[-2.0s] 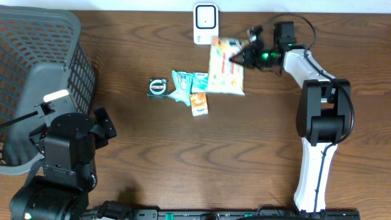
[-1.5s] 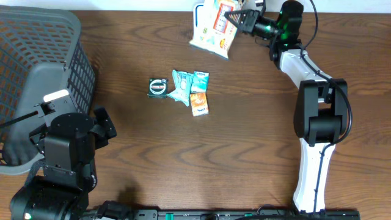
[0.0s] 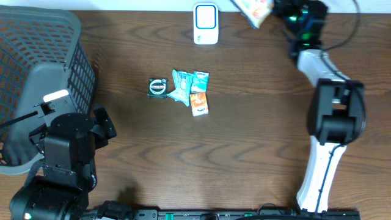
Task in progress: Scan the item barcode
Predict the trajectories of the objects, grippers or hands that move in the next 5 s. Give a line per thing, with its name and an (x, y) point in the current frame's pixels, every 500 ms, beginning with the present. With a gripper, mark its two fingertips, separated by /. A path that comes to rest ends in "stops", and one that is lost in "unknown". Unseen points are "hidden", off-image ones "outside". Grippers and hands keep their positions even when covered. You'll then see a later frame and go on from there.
large cream wet wipes pack: (255, 6) (344, 28) (353, 52) (360, 66) (362, 67) stops
robot's right gripper: outside (357, 26)/(357, 26) (385, 35)/(388, 53) (335, 62)/(335, 62) (333, 63)/(333, 63) (334, 68)/(334, 68) (337, 62)/(337, 62) (340, 61)/(340, 61) (329, 64)/(329, 64) (338, 60)/(338, 60) (340, 61)/(340, 61)

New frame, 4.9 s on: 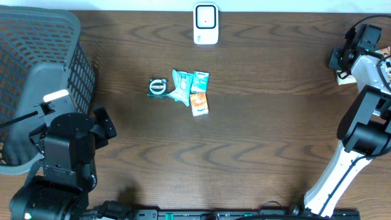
small orange tissue pack: (199, 104) (199, 104) (199, 104) (199, 104) (199, 104) (199, 104) (197, 106) (207, 91) (216, 75) (217, 66) (216, 61)
robot's right gripper: (341, 60)/(341, 60) (313, 39)/(323, 42) (239, 71)/(253, 75) (194, 89)/(216, 84) (197, 101)/(207, 98) (200, 107)/(209, 105) (200, 107)/(200, 107) (202, 97)/(202, 97) (220, 77)/(220, 77) (218, 70)/(218, 70) (218, 64)/(218, 64)

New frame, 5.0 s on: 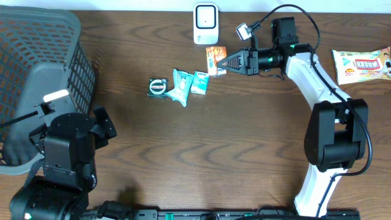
small orange tissue pack: (216, 61) (214, 62) (213, 64) (211, 37) (210, 6) hidden hidden hidden hidden hidden hidden
robot's right gripper: (218, 64)/(218, 64) (217, 64)/(217, 64) (213, 66)/(213, 66) (225, 40)/(225, 40) (217, 6)/(217, 6) (215, 12)/(215, 12) (218, 12)/(218, 12) (218, 12)/(218, 12) (308, 23)/(308, 23) (362, 50)/(362, 50) (384, 72)/(384, 72)

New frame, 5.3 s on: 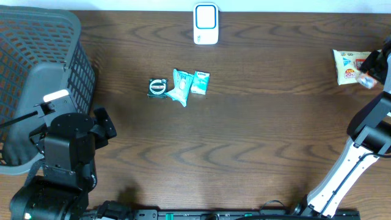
small orange tissue pack: (368, 79) (372, 90) stops
small teal tissue pack: (200, 82) (200, 82) (200, 82) (200, 82) (200, 82) (200, 82) (200, 82) (199, 86) (213, 77) (222, 72) (225, 70)
robot's right gripper: (368, 73)/(384, 82) (363, 63)/(383, 76) (302, 28)/(315, 38) (216, 57)/(239, 60) (206, 75)/(221, 77) (200, 77)/(213, 80) (200, 79)/(210, 82) (203, 86)/(203, 86) (217, 75)/(217, 75) (225, 70)/(225, 70) (228, 68)/(228, 68)

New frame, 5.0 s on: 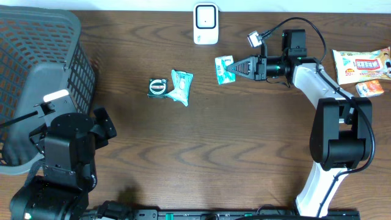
small teal tissue pack: (225, 70) (219, 73) (209, 82) (220, 50) hidden hidden hidden hidden hidden (339, 62) (337, 64)
robot's right gripper: (228, 68)/(228, 68) (223, 70)/(223, 70) (212, 81)/(212, 81) (233, 53)/(233, 53) (225, 10)/(225, 10) (219, 16)/(219, 16) (212, 5)/(212, 5) (217, 5)/(217, 5) (302, 28)/(302, 28) (345, 56)/(346, 56) (330, 55)/(358, 64)

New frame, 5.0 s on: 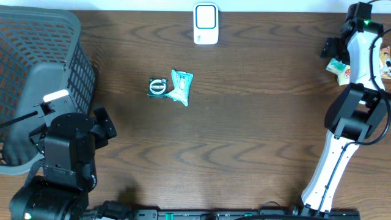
crumpled teal wipes pouch: (181, 87) (181, 87) (181, 87) (181, 87) (181, 87) hidden hidden hidden (190, 88) (192, 90) hidden
robot's right gripper: (330, 55)/(358, 64) (299, 20)/(328, 28) (214, 53)/(237, 56) (174, 83)/(196, 80) (172, 86)/(192, 81) (168, 88)/(188, 81) (182, 93)/(194, 89) (184, 90)/(198, 83) (180, 91)/(194, 84) (189, 92)/(191, 92) (188, 90)/(188, 90)

